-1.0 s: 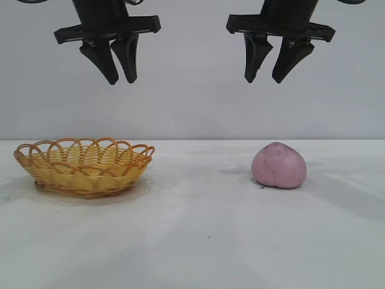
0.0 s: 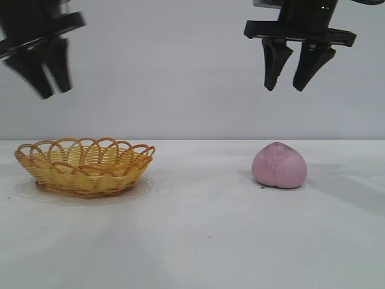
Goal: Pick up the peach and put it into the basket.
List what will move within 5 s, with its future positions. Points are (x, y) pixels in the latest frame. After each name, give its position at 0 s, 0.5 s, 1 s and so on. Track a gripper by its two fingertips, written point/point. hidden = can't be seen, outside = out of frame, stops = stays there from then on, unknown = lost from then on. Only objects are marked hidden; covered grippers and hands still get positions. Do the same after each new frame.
yellow wicker basket: (84, 168) (82, 162) (90, 170) (146, 147) (164, 164) (165, 185) (164, 190) stops
left gripper: (46, 98)/(66, 91) (16, 153)/(36, 146) (36, 169)/(48, 167) (76, 161)/(88, 150) (89, 183)/(103, 168) (79, 208)/(111, 181) (73, 189)/(112, 159) (23, 153)/(61, 131) outside outside outside
right gripper: (269, 90)/(299, 90) (269, 90)/(298, 91) (269, 91)/(298, 92) (271, 92)/(300, 93) (271, 92)/(300, 93) (271, 92)/(300, 93) (270, 92)/(299, 93) (270, 92)/(299, 93) (269, 92)/(298, 93) (268, 92)/(297, 93) (270, 105)/(299, 107)

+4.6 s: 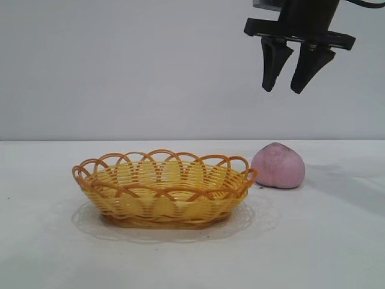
pink peach: (279, 166) (279, 166) (279, 166) (250, 140) (185, 82) (168, 138) (170, 156) (173, 174) stops
right gripper: (268, 92)/(297, 93) (271, 110)/(300, 112) (273, 129)/(304, 132) (250, 117)/(275, 118) (192, 66)/(203, 61) (193, 107)/(207, 103) (247, 100)/(265, 99) (301, 94)/(323, 95) (353, 75)/(377, 77) (362, 51)/(384, 52) outside

